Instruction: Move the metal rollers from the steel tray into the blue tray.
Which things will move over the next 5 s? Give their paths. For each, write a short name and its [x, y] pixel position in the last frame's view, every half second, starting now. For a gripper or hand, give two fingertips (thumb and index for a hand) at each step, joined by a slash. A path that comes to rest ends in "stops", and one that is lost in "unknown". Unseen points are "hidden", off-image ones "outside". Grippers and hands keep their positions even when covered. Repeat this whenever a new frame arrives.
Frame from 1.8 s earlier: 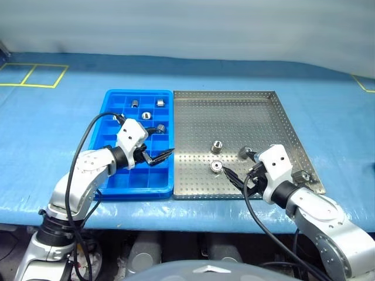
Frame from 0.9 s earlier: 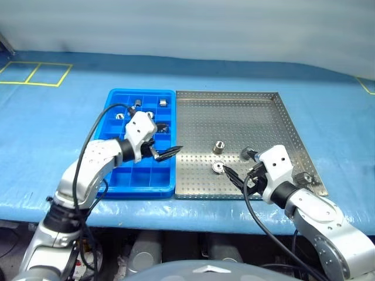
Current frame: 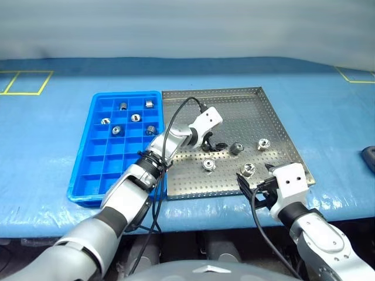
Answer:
metal roller: [206, 146] [207, 139] [185, 135] [148, 133] [120, 131] [112, 137] [105, 144] [100, 148] [101, 147] [104, 146] hidden
metal roller: [209, 165] [207, 165] hidden hidden hidden hidden hidden [207, 162] [201, 148] [185, 134] [142, 140]
metal roller: [236, 148] [235, 148] [241, 150] [252, 155] [261, 159] [252, 155] [243, 151] [237, 148] [238, 149] [238, 149] [255, 156]
metal roller: [263, 145] [262, 144] [269, 148] [280, 154] [290, 160] [280, 154] [270, 149] [263, 145] [265, 145] [268, 147] [284, 156]
metal roller: hidden hidden hidden hidden [316, 190] [308, 182] [299, 175] [293, 169] [293, 170] [295, 173] [311, 186]
left gripper: [213, 131]/[228, 146] [210, 132]/[220, 142] [184, 131]/[194, 138] [145, 131]/[156, 134] [114, 128]/[128, 129] [151, 132]/[164, 141] [188, 135]/[201, 152] [208, 144]/[221, 163] [200, 137]/[211, 150] [181, 129]/[192, 138] [137, 135]/[151, 140]
right gripper: [236, 173]/[265, 164] [235, 167]/[264, 158] [222, 162]/[249, 151] [200, 160]/[223, 144] [184, 159]/[202, 139] [202, 165]/[224, 149] [220, 171]/[246, 158] [231, 173]/[258, 163] [220, 169]/[247, 156] [206, 165]/[230, 149] [179, 170]/[195, 147]

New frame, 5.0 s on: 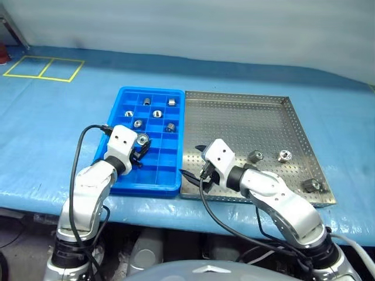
metal roller: hidden [127, 137] [119, 140] [110, 144] [97, 151] [91, 154] [85, 158] [83, 159] [88, 155] [115, 143] [138, 135]
metal roller: [142, 140] [134, 152] hidden hidden [111, 165] [106, 167] [100, 171] [99, 172] [104, 169] [126, 158] [147, 150]
metal roller: [255, 156] [261, 159] [255, 156] [246, 153] [234, 148] [229, 146] [225, 146] [221, 144] [222, 112] [151, 121] [120, 141]
metal roller: hidden [272, 183] hidden hidden [246, 169] [241, 166] [236, 164] [234, 163] [238, 165] hidden [285, 194]
metal roller: [284, 156] [291, 161] [283, 156] [274, 150] [261, 144] [254, 141] [249, 138] [247, 138] [252, 140] [277, 153] [303, 170]
metal roller: [311, 186] [318, 191] [311, 185] [302, 177] [289, 167] [283, 164] [277, 160] [275, 159] [279, 162] [304, 181] [328, 203]
left gripper: [137, 135]/[151, 140] [127, 148]/[141, 152] [157, 132]/[174, 141] [190, 121]/[208, 135] [219, 131]/[233, 145] [222, 140]/[232, 151] [221, 142]/[231, 153] [219, 139]/[229, 149] [218, 106]/[232, 115] [144, 118]/[161, 123] [113, 138]/[129, 142]
right gripper: [179, 170]/[195, 147] [173, 177]/[187, 153] [195, 176]/[215, 157] [217, 176]/[241, 162] [228, 178]/[256, 169] [229, 175]/[258, 167] [229, 174]/[259, 166] [229, 173]/[260, 165] [212, 164]/[239, 150] [177, 161]/[194, 138] [155, 170]/[167, 142]

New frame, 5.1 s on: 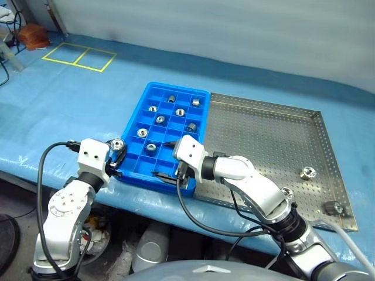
metal roller: [142, 133] [148, 132] [147, 132] [137, 135] [104, 147] [101, 148] [100, 149] [102, 148] [118, 141] [148, 132] [160, 129]
metal roller: [151, 149] [156, 148] [155, 148] [146, 150] [117, 161] [114, 162] [113, 163] [115, 161] hidden [162, 146] [167, 145]
metal roller: [117, 145] [125, 155] [129, 157] hidden [91, 182] [89, 184] [87, 185] [90, 183] [103, 173] hidden hidden
metal roller: [285, 194] [291, 199] [290, 198] [289, 196] hidden hidden [246, 170] [230, 149] [187, 128] [167, 127] [178, 127]
metal roller: [308, 173] [315, 179] [314, 178] [303, 170] [267, 147] [265, 146] [264, 145] [266, 147] [282, 156] [315, 181] [329, 193]
metal roller: [333, 208] [340, 215] [339, 214] [328, 204] [295, 173] [292, 171] [291, 170] [293, 172] [309, 185] [340, 218] [353, 234]
left gripper: [110, 142]/[126, 146] [117, 152]/[134, 156] [124, 147]/[143, 156] [146, 128]/[170, 142] [188, 132]/[208, 150] [201, 146]/[219, 168] [211, 159]/[227, 183] [197, 142]/[216, 163] [159, 137]/[182, 151] [142, 141]/[166, 154] [147, 140]/[173, 153]
right gripper: [152, 172]/[163, 144] [157, 174]/[169, 148] [162, 173]/[175, 147] [186, 166]/[204, 146] [223, 163]/[248, 157] [230, 166]/[253, 161] [238, 167]/[254, 164] [222, 146]/[237, 143] [178, 130]/[193, 122] [160, 132]/[173, 122] [172, 132]/[184, 121]

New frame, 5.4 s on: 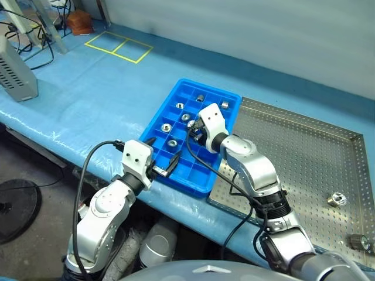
metal roller: [166, 128] [163, 128] [140, 133] [113, 143] [103, 147] [105, 147] [105, 146] [108, 145] [115, 142] [123, 139] [126, 138]
metal roller: [172, 145] [170, 145] [149, 149] [125, 157] [116, 161] [117, 161] [118, 160] [120, 159] [126, 157] [133, 154] [136, 153]
metal roller: hidden hidden [118, 164] [100, 177] [91, 182] [92, 182] [92, 181] [95, 179] [100, 175] [105, 172] hidden
metal roller: [192, 125] [190, 136] [171, 139] [147, 143] [139, 146] [140, 146] [141, 146] hidden hidden [156, 142] [159, 141]
metal roller: [336, 200] [333, 197] [309, 174] hidden hidden hidden hidden hidden hidden [172, 131] [167, 150]
metal roller: [359, 242] [357, 238] [334, 210] [305, 183] [294, 173] [296, 174] [297, 174] [301, 177] [308, 184] [317, 192] [320, 195]
left gripper: [155, 138]/[181, 151] [160, 139]/[185, 153] [183, 142]/[205, 159] [202, 146]/[222, 168] [208, 149]/[228, 171] [206, 150]/[226, 172] [201, 149]/[222, 170] [184, 142]/[205, 159] [162, 144]/[185, 159] [147, 153]/[170, 168] [153, 156]/[175, 173]
right gripper: [187, 131]/[197, 120] [186, 135]/[205, 122] [232, 131]/[258, 125] [252, 132]/[280, 134] [258, 134]/[282, 141] [259, 136]/[280, 145] [260, 138]/[276, 145] [235, 123]/[249, 125] [192, 116]/[207, 113] [155, 130]/[171, 123] [161, 143]/[180, 136]

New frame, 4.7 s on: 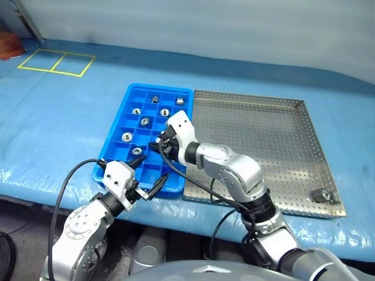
metal roller: [127, 138] [124, 139] [118, 141] [98, 150] [93, 153] [93, 153] [94, 152] [101, 149] [112, 143] [114, 142] [115, 142]
metal roller: [137, 152] [134, 154] [129, 155] [112, 163] [107, 166] [107, 166] [108, 166] [114, 162] [123, 157] stops
metal roller: hidden hidden [103, 174] [87, 186] [82, 190] [82, 190] [83, 189] [89, 184] [98, 177] [100, 176] [101, 175]
metal roller: [160, 141] [156, 142] [151, 143] [134, 148] [128, 150] [128, 149] [129, 149] [136, 147] [145, 144] [146, 143] [148, 143]
metal roller: [166, 145] [167, 153] [165, 160] [150, 161] [147, 162] [148, 162] [148, 162] hidden [163, 158] stops
metal roller: [321, 196] [318, 193] [313, 188] hidden [241, 138] [199, 147] [193, 151] [199, 149] [210, 150] [212, 150] [203, 142]
left gripper: [146, 156]/[169, 172] [159, 155]/[180, 172] [175, 152]/[194, 172] [200, 156]/[216, 181] [204, 158]/[220, 184] [204, 157]/[220, 184] [201, 154]/[217, 179] [185, 143]/[204, 163] [171, 144]/[192, 162] [171, 144]/[192, 162] [162, 141]/[184, 159]
right gripper: [148, 143]/[165, 136] [171, 142]/[191, 135] [196, 138]/[220, 131] [242, 159]/[270, 155] [262, 168]/[291, 168] [265, 169]/[293, 169] [256, 162]/[284, 161] [223, 140]/[249, 138] [202, 139]/[226, 135] [199, 146]/[219, 142] [193, 142]/[208, 136]
human hand: outside outside outside [336, 181]/[321, 162] [258, 151]/[246, 140] [227, 141]/[217, 130] [270, 123]/[262, 108] outside outside outside outside

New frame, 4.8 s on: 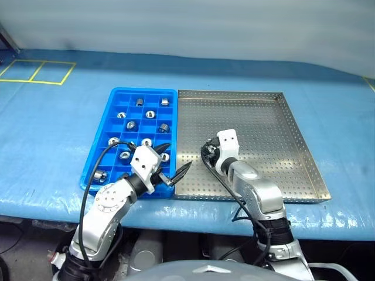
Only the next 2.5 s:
metal roller: [114, 142] [118, 140] [132, 135] [145, 132] [145, 132] [135, 135]
metal roller: [125, 157] hidden [142, 151] [154, 148] [154, 148] [144, 150]
metal roller: [100, 176] [103, 173] [117, 167] [128, 161] [128, 161] hidden
metal roller: [146, 143] [151, 142] [164, 140] [175, 139] [175, 139] [166, 140]
metal roller: [165, 157] [168, 157] hidden hidden hidden [179, 158]
metal roller: [212, 150] [191, 131] [166, 152] [166, 163] [166, 170] [159, 172]
left gripper: [171, 143]/[192, 162] [149, 138]/[173, 154] [128, 154]/[152, 170] [127, 156]/[152, 172] [134, 150]/[158, 167] [151, 135]/[172, 153]
right gripper: [203, 148]/[217, 144] [179, 132]/[195, 124] [155, 156]/[171, 146] [154, 169]/[170, 158] [158, 163]/[178, 149] [189, 153]/[210, 140]

